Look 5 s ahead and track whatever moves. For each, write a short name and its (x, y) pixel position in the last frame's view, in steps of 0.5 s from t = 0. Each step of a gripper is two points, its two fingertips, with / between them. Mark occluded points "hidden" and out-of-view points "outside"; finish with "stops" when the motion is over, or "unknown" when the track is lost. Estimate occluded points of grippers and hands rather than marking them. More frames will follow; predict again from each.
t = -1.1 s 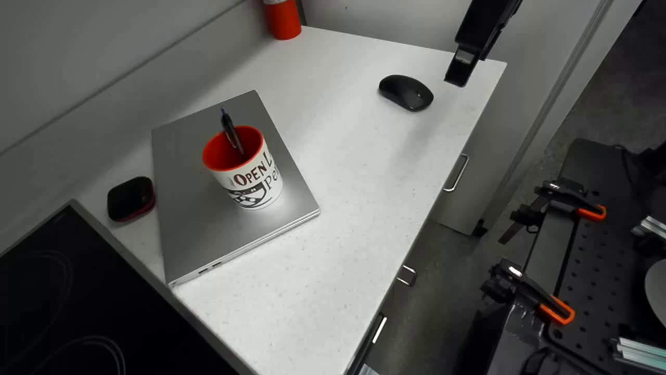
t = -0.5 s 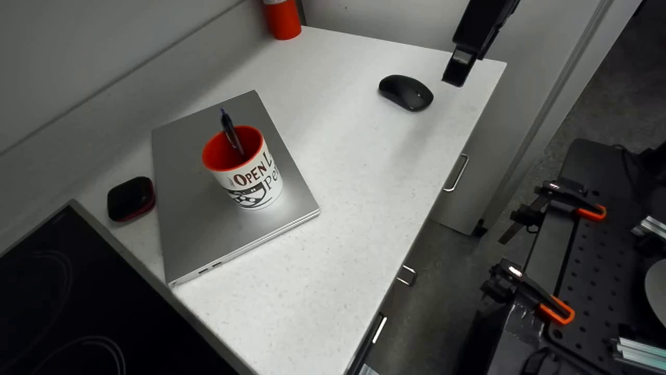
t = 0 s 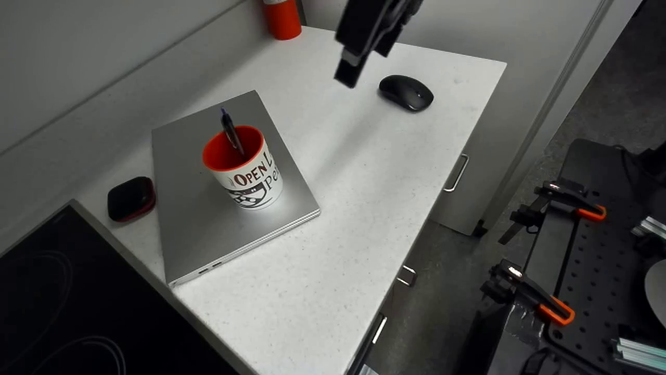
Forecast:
dark ballpoint pen: (239, 149) (239, 149) (239, 149) (239, 149) (239, 149) (239, 149) (239, 149) (244, 148) (231, 129) (239, 104) (322, 111)
gripper: (377, 52)/(345, 79) (335, 60)/(294, 87) (306, 63)/(260, 88) (261, 84)/(214, 105) (257, 93)/(212, 113) (250, 105)/(204, 128) (242, 122)/(221, 133) (226, 125)/(226, 125) (207, 113)/(206, 113) (201, 39)/(201, 39) (325, 54)/(325, 54)

